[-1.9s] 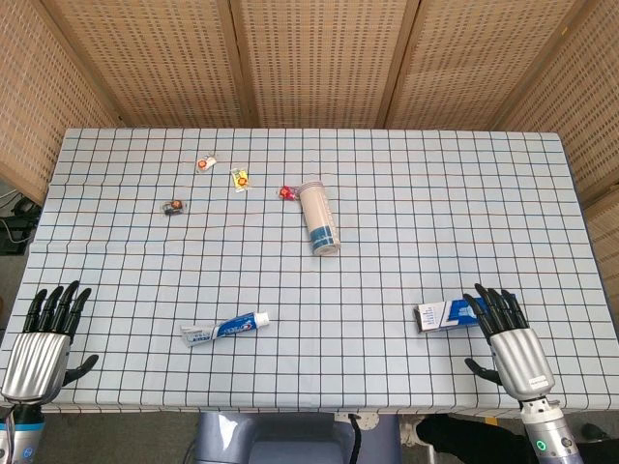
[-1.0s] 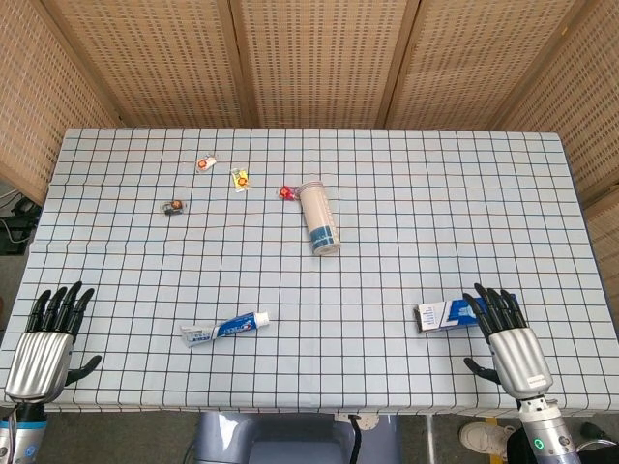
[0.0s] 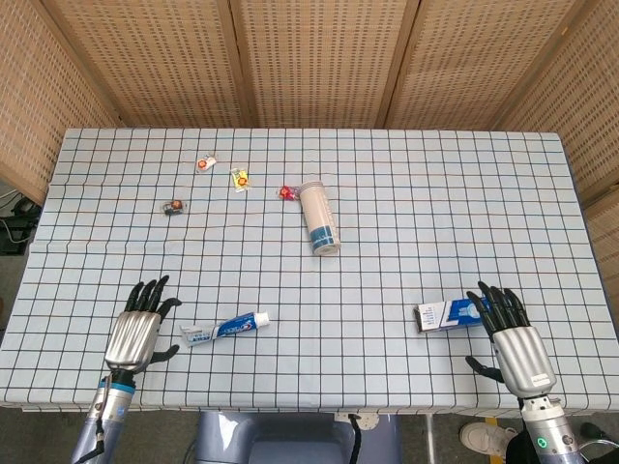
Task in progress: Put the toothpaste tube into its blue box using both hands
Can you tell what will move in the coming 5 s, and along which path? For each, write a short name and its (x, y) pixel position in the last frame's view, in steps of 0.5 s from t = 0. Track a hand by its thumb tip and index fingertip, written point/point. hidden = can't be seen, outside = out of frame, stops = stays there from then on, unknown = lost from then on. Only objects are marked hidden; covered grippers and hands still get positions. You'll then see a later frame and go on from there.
blue and white toothpaste tube: (225, 328) (225, 328) (225, 328) (225, 328) (207, 301) (183, 275) (177, 272) (175, 273) (177, 273) (181, 270) (197, 246)
blue toothpaste box: (468, 313) (468, 313) (468, 313) (468, 313) (468, 313) (468, 313) (468, 313) (468, 313) (468, 315) (438, 308) (406, 280)
left robot hand: (177, 347)/(180, 303) (204, 349)/(206, 308) (213, 348)/(215, 313) (217, 341)/(218, 317) (197, 312)/(198, 295) (171, 284)/(172, 270) (164, 282)/(167, 268) (161, 281)/(164, 267) (163, 282)/(166, 268) (168, 279)/(171, 265) (181, 255)/(186, 239)
right robot hand: (467, 359)/(468, 293) (468, 358)/(470, 292) (468, 358)/(470, 291) (469, 357)/(472, 291) (466, 358)/(467, 292) (448, 357)/(443, 300) (457, 339)/(451, 289) (468, 329)/(463, 283) (466, 329)/(465, 299) (433, 321)/(438, 295) (402, 293)/(408, 265)

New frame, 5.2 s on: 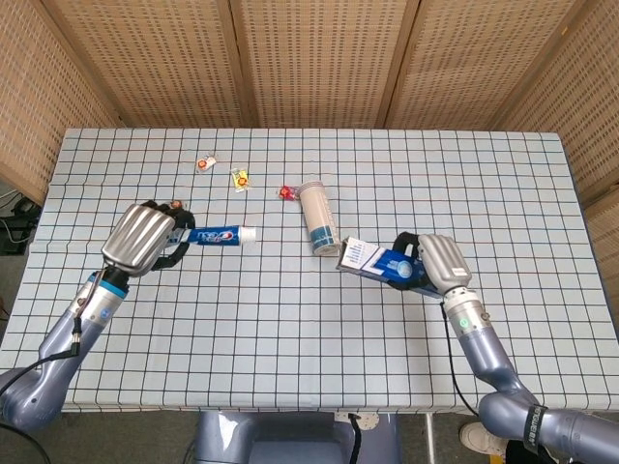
blue and white toothpaste tube: (204, 236) (238, 223) (255, 224) (273, 228) (297, 234) (311, 236) hidden hidden hidden hidden hidden
blue toothpaste box: (393, 269) (377, 254) (380, 253) (380, 257) (376, 259) (374, 254) (382, 242) (397, 232) (408, 248) (420, 279) (407, 298)
left robot hand: (186, 245)/(192, 229) (218, 228)/(227, 212) (237, 226)/(247, 211) (255, 230)/(265, 215) (278, 235)/(291, 217) (299, 235)/(318, 209) (318, 229)/(350, 194) (324, 220)/(364, 178) (284, 237)/(317, 192) (224, 269)/(249, 224) (183, 288)/(200, 245)
right robot hand: (389, 281)/(396, 253) (375, 269)/(380, 239) (376, 268)/(383, 238) (377, 271)/(383, 240) (372, 274)/(379, 242) (368, 270)/(376, 236) (375, 256)/(386, 222) (390, 245)/(404, 213) (402, 261)/(415, 231) (415, 292)/(425, 262) (404, 313)/(410, 284)

